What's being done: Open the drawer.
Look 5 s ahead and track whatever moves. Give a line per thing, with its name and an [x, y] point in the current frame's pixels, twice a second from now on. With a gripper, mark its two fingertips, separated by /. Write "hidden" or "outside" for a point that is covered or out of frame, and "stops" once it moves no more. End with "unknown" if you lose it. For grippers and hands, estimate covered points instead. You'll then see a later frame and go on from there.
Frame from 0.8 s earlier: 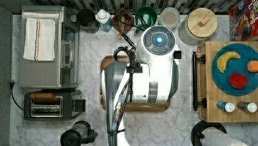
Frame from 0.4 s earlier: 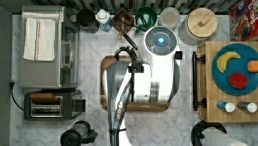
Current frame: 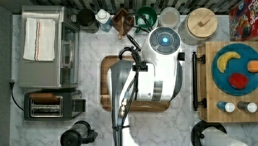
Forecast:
wooden drawer with black handle: [229, 82] [229, 82] [229, 82] [229, 82] [229, 82] [229, 82] [229, 82] [229, 82] [229, 82] [228, 82] [224, 82]
gripper: [156, 74]/[141, 59] [159, 71]/[141, 63] [173, 70]/[153, 68] [189, 69]/[170, 69] [204, 72]/[186, 74] [210, 73]/[192, 74] [206, 75]/[188, 76] [206, 72]/[188, 73] [200, 77]/[183, 77] [200, 79]/[184, 78] [198, 75]/[182, 74]

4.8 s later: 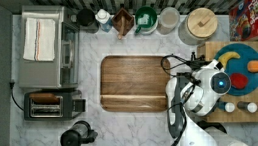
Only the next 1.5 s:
wooden drawer with black handle: [228, 82] [217, 82] [205, 82] [194, 82]
gripper: [200, 76]/[184, 75] [194, 75]/[178, 73] [177, 74]/[161, 73] [160, 73]/[145, 73]

